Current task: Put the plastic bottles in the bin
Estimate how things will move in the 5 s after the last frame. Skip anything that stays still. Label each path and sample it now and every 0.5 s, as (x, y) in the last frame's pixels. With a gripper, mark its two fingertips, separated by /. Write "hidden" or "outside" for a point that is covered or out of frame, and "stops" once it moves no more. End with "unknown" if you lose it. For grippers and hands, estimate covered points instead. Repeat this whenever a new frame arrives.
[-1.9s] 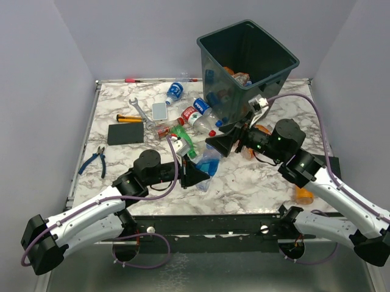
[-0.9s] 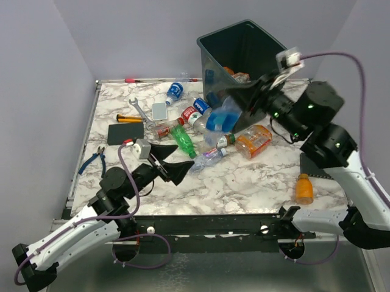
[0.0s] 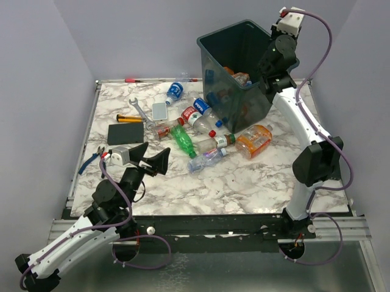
robot's left gripper: (148, 142)/(169, 148) (151, 143)/(172, 148) (148, 144)/(169, 146) (174, 149)/(194, 158) (193, 157)/(207, 170) (189, 161)/(200, 173) (193, 164)/(200, 172) (199, 159)/(207, 167) (196, 168)/(203, 175) (195, 167)/(202, 175) (191, 162)/(204, 178)
robot's right gripper: (288, 28)/(294, 30) (264, 38)/(285, 44) (263, 50)/(279, 53) (245, 149)/(255, 151) (245, 163)/(254, 167) (244, 163)/(253, 168) (245, 163)/(253, 167) (243, 155)/(251, 153) (231, 144)/(239, 138) (209, 142)/(220, 138) (210, 139)/(217, 137)

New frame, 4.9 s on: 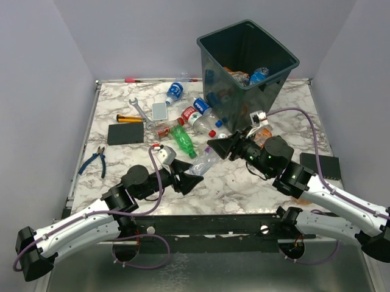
clear bottle with white cap: (207, 158) (210, 144) (234, 96) (263, 54) (256, 66) (250, 76) (250, 72) stops
robot's left gripper: (194, 166)/(203, 176) (196, 153)/(209, 173) (166, 144)/(185, 158) (152, 142)/(175, 149) (152, 143)/(175, 150) (156, 144)/(178, 151) (157, 144)/(180, 152) (160, 146)/(182, 154) stops
robot's right gripper: (210, 140)/(217, 138) (201, 139)/(209, 135) (241, 69)/(254, 66) (282, 28)/(294, 32) (278, 44)/(289, 46) (263, 56)/(283, 60) (271, 26)/(293, 37) (265, 110)/(281, 115) (255, 147)/(267, 160) (259, 142)/(266, 157) (255, 135)/(262, 148)

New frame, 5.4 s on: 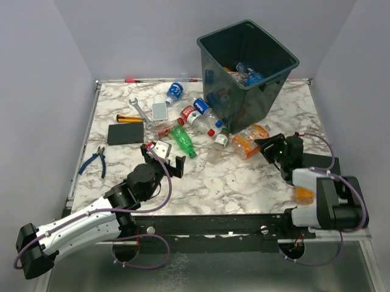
large bottle with orange label: (250, 141) (249, 147) (238, 161) (237, 154) (238, 148) (223, 140) (200, 134) (187, 137) (185, 138) (187, 143) (193, 116)
bottle with green cap and white label: (218, 145) (224, 148) hidden hidden hidden hidden (232, 151) (231, 151) (232, 152) (235, 153) (239, 154)
robot's left gripper: (162, 147)/(185, 155) (167, 143)/(188, 152) (218, 155)/(225, 170) (225, 160)/(229, 174) (229, 162)/(232, 170) (219, 156)/(223, 167) (185, 148)/(194, 158) (177, 151)/(187, 159) (178, 152)/(188, 160) (178, 153)/(189, 162) (160, 144)/(182, 156)
robot's right gripper: (256, 141)/(260, 149) (256, 150)/(262, 150) (248, 163)/(249, 156) (249, 155)/(250, 148) (248, 150)/(250, 144) (253, 138)/(260, 126) (210, 95)/(225, 82) (186, 112)/(203, 102) (181, 112)/(190, 107) (180, 118)/(186, 115) (189, 90)/(195, 88)

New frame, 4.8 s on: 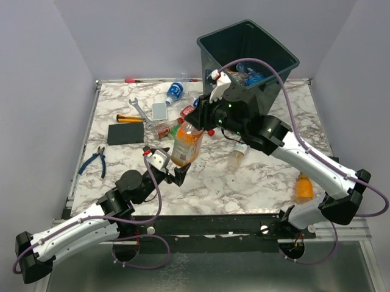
clear bottle with white cap: (249, 71) hidden hidden (249, 71) (249, 71) (249, 71) (246, 70) (232, 64) stops
large bottle with orange label: (188, 141) (200, 77) (219, 73) (239, 68) (256, 58) (274, 45) (262, 66) (244, 68) (246, 70) (243, 71) (243, 74)
robot's left gripper: (170, 148)/(189, 162) (154, 145)/(177, 154) (148, 142)/(172, 151) (148, 142)/(172, 151) (149, 143)/(173, 151) (149, 143)/(172, 151) (149, 143)/(173, 152) stops
robot's right gripper: (186, 117)/(192, 115) (217, 43)/(224, 42) (273, 29)/(280, 32) (244, 49)/(250, 50) (253, 52)/(259, 53) (288, 24)/(296, 27) (271, 50)/(278, 52) (251, 56)/(256, 58) (258, 55)/(264, 57) (236, 56)/(250, 61) (253, 61)/(271, 66)

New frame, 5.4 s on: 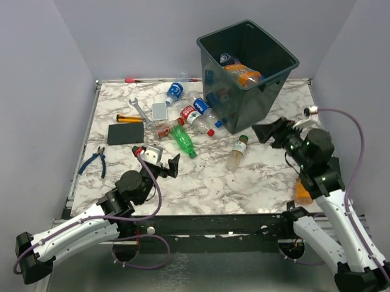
small orange juice bottle: (304, 189) (303, 188) (302, 188) (302, 187) (294, 172) (286, 156) (278, 146) (261, 138) (227, 149) (208, 163) (206, 164)
robot's left gripper: (157, 145)/(180, 154) (178, 149)/(197, 162) (172, 147)/(193, 157) (174, 150)/(194, 161) (175, 151)/(195, 161) (174, 150)/(195, 161) (174, 144)/(194, 156) (170, 135)/(189, 147) (169, 136)/(186, 148) (196, 145)/(211, 158) (207, 153)/(212, 158)
robot's right gripper: (255, 124)/(268, 126) (277, 148)/(292, 165) (304, 162)/(317, 181) (299, 174)/(311, 193) (289, 177)/(301, 194) (289, 166)/(296, 179) (265, 152)/(273, 149) (258, 135)/(264, 126) (207, 164)/(211, 153) (197, 173)/(201, 162) (195, 174)/(202, 159)

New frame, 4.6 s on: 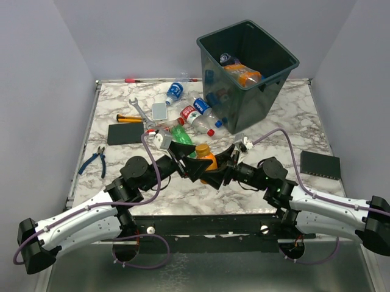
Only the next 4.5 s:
small orange juice bottle: (207, 163) (206, 165) (201, 162) (202, 165) (213, 150) (231, 124) hidden (277, 61) (275, 67) (275, 72)
robot's left gripper: (197, 146)/(212, 159) (206, 155)/(211, 161) (201, 151)/(208, 160) (205, 156)/(211, 166) (204, 154)/(211, 166) (186, 143)/(204, 162) (166, 140)/(188, 152) (168, 142)/(190, 153) stops
robot's right gripper: (196, 173)/(201, 161) (196, 177)/(204, 160) (223, 162)/(233, 148) (196, 158)/(211, 151) (201, 155)/(205, 153) (223, 127)/(231, 124) (297, 18)/(310, 22) (283, 31)/(292, 35) (276, 57)/(283, 61) (276, 43)/(291, 54)

